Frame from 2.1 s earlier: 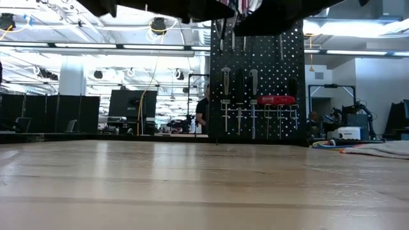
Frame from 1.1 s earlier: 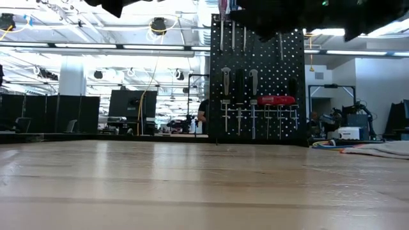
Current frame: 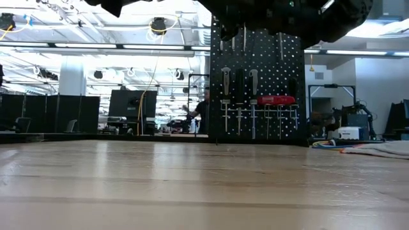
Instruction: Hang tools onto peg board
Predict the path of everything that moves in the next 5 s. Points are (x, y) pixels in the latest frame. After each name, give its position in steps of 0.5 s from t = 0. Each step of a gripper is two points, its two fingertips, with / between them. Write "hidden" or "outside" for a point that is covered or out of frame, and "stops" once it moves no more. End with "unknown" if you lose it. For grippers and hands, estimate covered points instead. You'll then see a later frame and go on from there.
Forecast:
clear safety glasses: hidden hidden hidden (279, 13) (275, 17) (271, 20) (269, 23) (267, 26) (266, 31) (266, 39) (266, 39)
robot's left gripper: outside outside (193, 37)/(191, 36) (192, 43)/(191, 42) (192, 43)/(191, 42) (193, 42)/(192, 42) stops
robot's right gripper: outside outside outside (288, 7)/(289, 10) (284, 29)/(285, 32) (281, 36)/(282, 40) (277, 41)/(277, 44) (274, 47)/(275, 50) (272, 59)/(274, 62) (269, 73)/(271, 76) (268, 62)/(269, 66)

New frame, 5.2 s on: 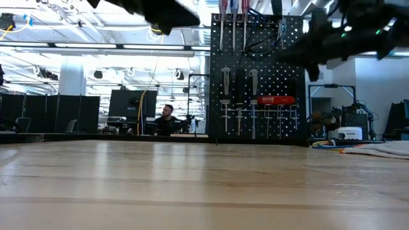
robot's left gripper: (199, 25)/(198, 22) outside (109, 22)/(109, 22) (112, 58)/(112, 58) (112, 61)/(112, 61) (110, 63)/(110, 63) stops
robot's right gripper: (275, 56)/(276, 59) (309, 18)/(309, 18) (316, 49)/(316, 49) (332, 47)/(332, 48) outside (334, 26)/(334, 26) (319, 64)/(318, 65) (317, 79)/(317, 79) (328, 67)/(327, 68) (362, 41)/(359, 42) (366, 39)/(363, 40)

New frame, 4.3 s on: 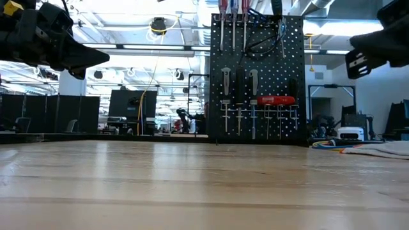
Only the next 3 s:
robot's right gripper: (352, 44)/(350, 46) (366, 39)/(363, 40) stops

